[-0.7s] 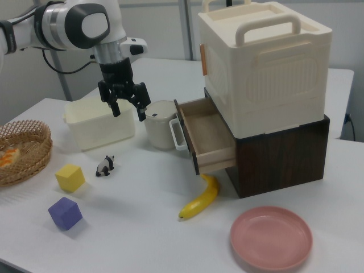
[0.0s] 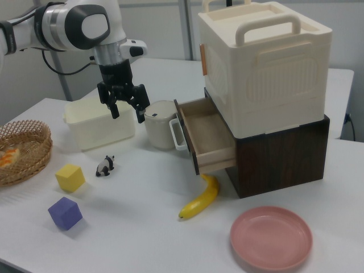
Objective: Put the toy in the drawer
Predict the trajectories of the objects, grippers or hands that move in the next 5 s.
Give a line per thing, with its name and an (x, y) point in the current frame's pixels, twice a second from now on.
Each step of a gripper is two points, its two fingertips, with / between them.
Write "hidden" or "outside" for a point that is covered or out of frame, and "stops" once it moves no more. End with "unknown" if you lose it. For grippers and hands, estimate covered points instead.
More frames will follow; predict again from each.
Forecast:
black and white panda toy: (105, 166) (105, 166) (105, 166) (105, 166) (105, 166) (105, 166) (105, 161) (106, 150) (106, 138) (133, 131) (165, 126)
gripper: (142, 122)/(118, 118) (141, 123)/(117, 119) (120, 123)/(96, 122) (91, 120)/(66, 121) (104, 124)/(80, 124) (117, 150)/(94, 150) (118, 164)/(99, 164) (115, 165)/(105, 166) (114, 144)/(105, 144) (108, 111)/(98, 112) (165, 110)/(154, 110)

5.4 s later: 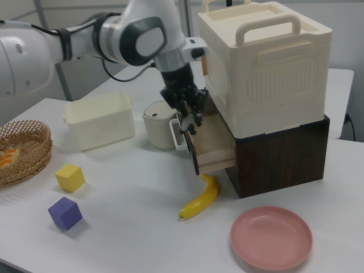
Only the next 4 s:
black and white panda toy: (191, 122) (203, 134) (207, 139) (208, 142) stops
gripper: (200, 122)/(189, 121) (215, 135)/(204, 134) (215, 141)/(205, 139) (219, 144)/(205, 141) (221, 132)/(202, 128) (183, 108)/(162, 105) (131, 113)/(106, 112) (128, 120)/(102, 117) (131, 119)/(106, 116)

